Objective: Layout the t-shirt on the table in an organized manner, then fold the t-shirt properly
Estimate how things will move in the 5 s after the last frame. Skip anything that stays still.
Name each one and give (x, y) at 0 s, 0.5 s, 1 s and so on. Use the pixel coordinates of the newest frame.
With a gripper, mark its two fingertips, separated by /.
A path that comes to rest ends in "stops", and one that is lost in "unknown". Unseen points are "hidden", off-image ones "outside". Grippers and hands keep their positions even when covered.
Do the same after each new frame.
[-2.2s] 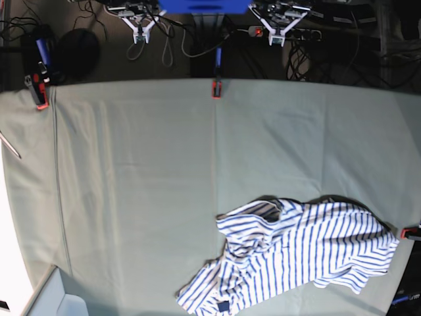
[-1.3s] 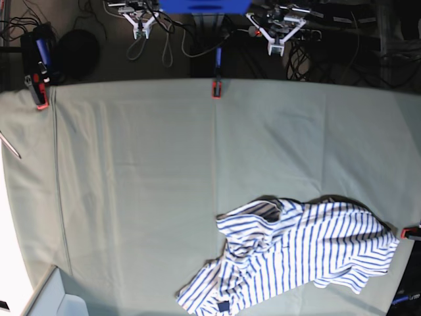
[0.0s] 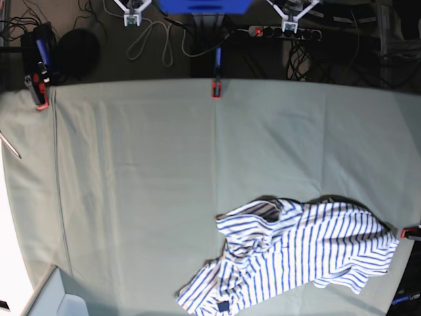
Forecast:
robot's left gripper: (284, 4)/(284, 4) (299, 38)/(299, 38) (311, 105)/(311, 105) (332, 143)/(311, 146) (379, 140)/(360, 146) (390, 86)/(374, 97) (397, 99)/(381, 110) (400, 102)/(384, 113) (323, 188)/(304, 196) (288, 213)/(270, 219) (277, 211)/(273, 212)
robot's right gripper: (144, 2)/(143, 2) (127, 26)/(126, 26) (111, 85)/(109, 85) (119, 129)/(117, 129) (174, 181)/(153, 184) (214, 202)/(191, 212) (226, 219)/(206, 230) (227, 208)/(208, 220) (200, 202)/(180, 213) (196, 200)/(177, 210) (196, 199)/(176, 209)

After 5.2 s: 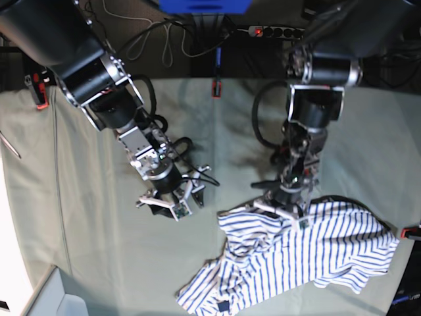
blue and white striped t-shirt: (292, 251) (282, 224) (278, 212) (278, 212) (278, 212) (272, 220) (221, 201) (208, 196) (206, 200) (207, 213) (210, 215)
robot's left gripper: (276, 207)/(275, 208) (255, 150)/(254, 150) (259, 139)/(241, 140) (337, 144)/(317, 152) (383, 127)/(366, 139) (384, 128)/(368, 140) (384, 143)/(368, 156) (358, 137)/(343, 149) (365, 181)/(364, 182) (356, 272)/(355, 273) (403, 232)/(402, 232)
robot's right gripper: (196, 199)/(176, 210) (179, 202)/(159, 212) (182, 194)/(162, 207) (222, 171)/(203, 184) (219, 161)/(203, 171) (172, 188)/(170, 188) (69, 178)/(67, 178) (67, 169)/(65, 168) (67, 167)/(65, 167) (60, 175)/(58, 174) (53, 194)/(51, 194)

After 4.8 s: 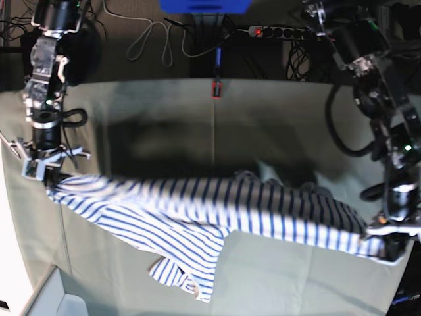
blue and white striped t-shirt: (209, 221) (210, 207) (205, 201) stops
robot's left gripper: (391, 258)/(390, 258) (396, 188)/(395, 188) (365, 171)/(358, 178) (388, 191)/(381, 197) (375, 118)/(357, 133) (365, 137)/(349, 153) (362, 149)/(352, 158) (354, 147)/(345, 156) (355, 155)/(354, 156) (356, 150)/(355, 151) (356, 151)/(354, 153)
robot's right gripper: (54, 187)/(52, 187) (54, 196)/(52, 196) (59, 202)/(57, 201) (59, 199)/(57, 199) (62, 199)/(60, 198) stops

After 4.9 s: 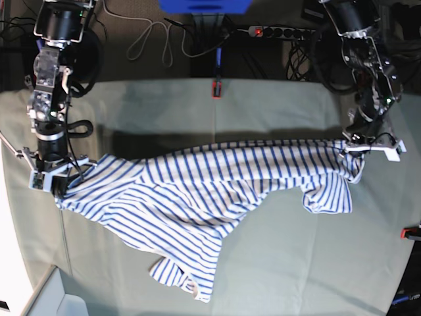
blue and white striped t-shirt: (205, 201) (205, 201) (205, 201) (205, 201) (206, 203) (212, 205) (220, 174) (222, 167) stops
robot's left gripper: (356, 150)/(354, 153) (356, 150)/(354, 153) (359, 147)/(351, 155) (357, 148)/(352, 154) (363, 152)/(362, 153) outside (390, 89)/(390, 90) (370, 91)/(370, 92) (358, 89)/(357, 96) (355, 91)/(353, 98) (348, 95)/(345, 108)
robot's right gripper: (62, 196)/(60, 195) (62, 197)/(60, 196) (62, 197)/(60, 196) (62, 197)/(60, 196) (62, 198)/(60, 197) (30, 224)/(28, 223) (45, 174)/(42, 174) (48, 168)/(46, 168) (48, 167)/(46, 167) (49, 168)/(47, 168) (55, 171)/(53, 171)

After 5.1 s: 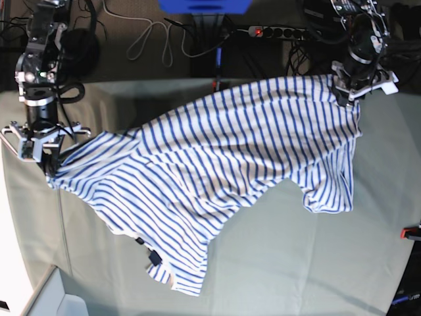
blue and white striped t-shirt: (222, 165) (219, 170) (220, 189) (242, 222) (264, 262) (221, 276) (203, 275) (227, 257) (228, 249) (227, 244) (222, 233)
robot's left gripper: (346, 95)/(344, 103) (363, 110)/(363, 110) (383, 139)/(383, 139) (404, 267)/(403, 267) outside outside outside outside outside outside outside
robot's right gripper: (54, 174)/(52, 174) (54, 174)/(52, 174) (53, 178)/(51, 177) (51, 251)/(49, 250) outside outside outside outside outside outside outside

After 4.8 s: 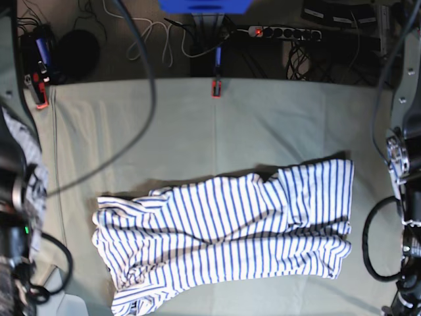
blue and white striped t-shirt: (222, 233) (222, 233) (222, 233) (222, 233) (222, 233) (222, 233) (222, 232) (208, 224) (204, 205) (213, 216) (219, 223)
robot's left gripper: outside (386, 292)/(378, 304) (406, 206)/(399, 217) (382, 154)/(373, 172) (359, 168)/(347, 185) (354, 171)/(345, 184) (347, 182)/(347, 183) (387, 183)/(387, 184) (389, 156)/(388, 157) (368, 201)/(367, 202) (369, 203)/(369, 203)
robot's right gripper: outside outside (56, 278)/(44, 275) (77, 223)/(59, 218) (116, 196)/(98, 195) (117, 203)/(100, 201) (106, 211)/(104, 210) (49, 198)/(47, 198) (39, 171)/(37, 171) (81, 215)/(79, 216) (90, 224)/(70, 228)

